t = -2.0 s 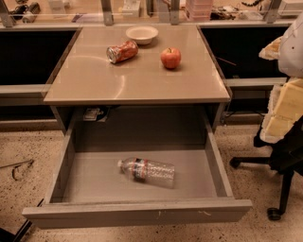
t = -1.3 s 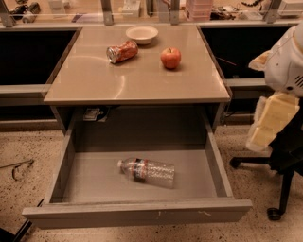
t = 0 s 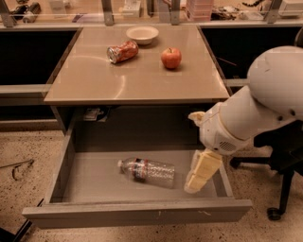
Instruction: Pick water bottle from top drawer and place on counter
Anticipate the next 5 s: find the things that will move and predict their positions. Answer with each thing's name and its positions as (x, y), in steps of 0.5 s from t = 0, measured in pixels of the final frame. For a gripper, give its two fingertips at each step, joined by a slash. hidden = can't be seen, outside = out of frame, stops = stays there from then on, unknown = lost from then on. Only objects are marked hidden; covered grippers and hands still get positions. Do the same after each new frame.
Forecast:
clear plastic water bottle: (147, 172) (147, 172) (147, 172) (147, 172) (147, 172) (147, 172) (147, 172) (147, 171) (147, 171) (143, 163) (134, 144)
robot gripper with yellow fingers: (189, 190)/(189, 116) (169, 194)/(166, 127) (162, 196)/(159, 130) (155, 193)/(153, 130) (145, 185)/(146, 128) (145, 187)/(150, 134) (145, 193)/(153, 143) (142, 192)/(150, 149) (140, 182)/(146, 158) (138, 172)/(141, 153) (130, 153)/(132, 132)

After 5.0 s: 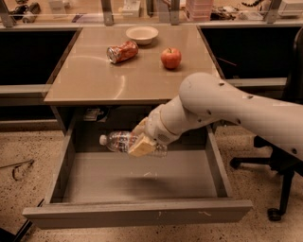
clear plastic water bottle: (134, 144) (135, 142) (132, 130) (125, 95) (122, 53) (120, 55) (120, 56) (122, 65) (124, 73) stops
robot gripper with yellow fingers: (130, 153)/(132, 132) (130, 151)/(132, 131) (126, 139)/(129, 118) (120, 104)/(123, 80) (116, 64)/(119, 41) (115, 66)/(118, 43) (116, 66)/(118, 44) (117, 73)/(120, 53) (119, 80)/(122, 63) stops

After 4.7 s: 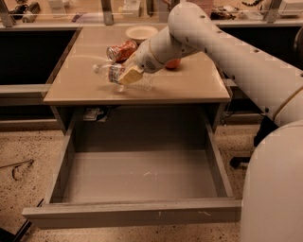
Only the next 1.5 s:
clear plastic water bottle: (124, 76) (124, 75) (126, 82) (128, 89)
robot gripper with yellow fingers: (119, 83)/(122, 65) (119, 82)/(122, 65) (119, 89)/(127, 57) (119, 96)/(132, 50)

